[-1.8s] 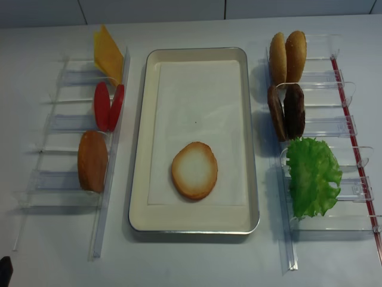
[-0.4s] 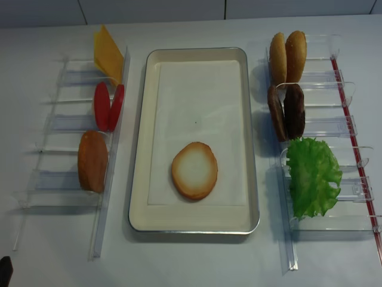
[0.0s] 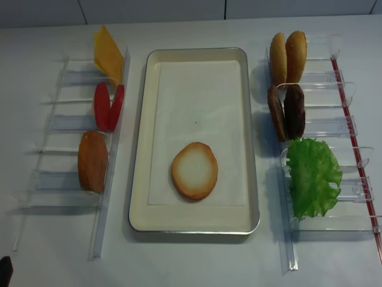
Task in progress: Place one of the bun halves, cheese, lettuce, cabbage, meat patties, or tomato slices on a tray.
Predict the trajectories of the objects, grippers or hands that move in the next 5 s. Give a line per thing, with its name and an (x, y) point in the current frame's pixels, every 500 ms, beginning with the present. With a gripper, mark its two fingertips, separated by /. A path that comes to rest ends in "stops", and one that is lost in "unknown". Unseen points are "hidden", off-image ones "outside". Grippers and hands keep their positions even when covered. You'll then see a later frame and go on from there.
green lettuce leaf: (304, 178) (304, 178) (304, 178) (304, 178) (304, 178) (304, 178) (304, 178) (304, 178) (304, 178) (304, 178) (301, 163)
right gripper: outside (351, 212)/(355, 208) (327, 181)/(329, 176) (302, 169)/(302, 163) (292, 170)/(293, 160) (286, 171)/(288, 155) (293, 173)/(294, 147) (303, 173)/(297, 150) (308, 170)/(301, 154) (308, 166)/(304, 159) (305, 147)/(303, 143)

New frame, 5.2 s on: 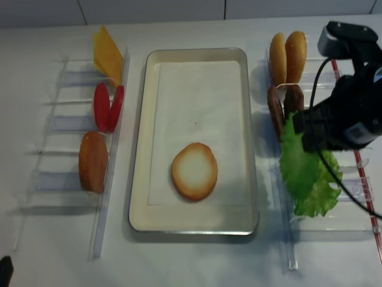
green lettuce leaf: (299, 156) (289, 143) (231, 159) (198, 174) (187, 173) (177, 172) (181, 170) (184, 170) (189, 170) (192, 170) (194, 170)
right gripper: (304, 140)/(302, 136) (295, 126)/(294, 122) (234, 146)/(232, 142) (196, 163)/(194, 159) (186, 160)/(184, 156) (176, 157)/(175, 153) (182, 156)/(181, 152) (189, 158)/(188, 153) (195, 159)/(194, 155) (199, 159)/(198, 155) (199, 165)/(204, 151)

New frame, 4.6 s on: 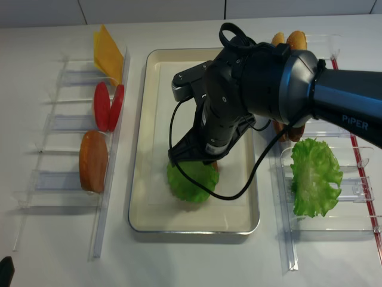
right gripper: (199, 160)/(199, 155) (199, 167)/(206, 150) (207, 164)/(214, 136) (227, 147)/(225, 111) (248, 129)/(235, 85) (299, 184)/(288, 137) (334, 212)/(364, 180) (359, 259)/(380, 225) (370, 276)/(381, 243) (375, 280)/(381, 248) outside

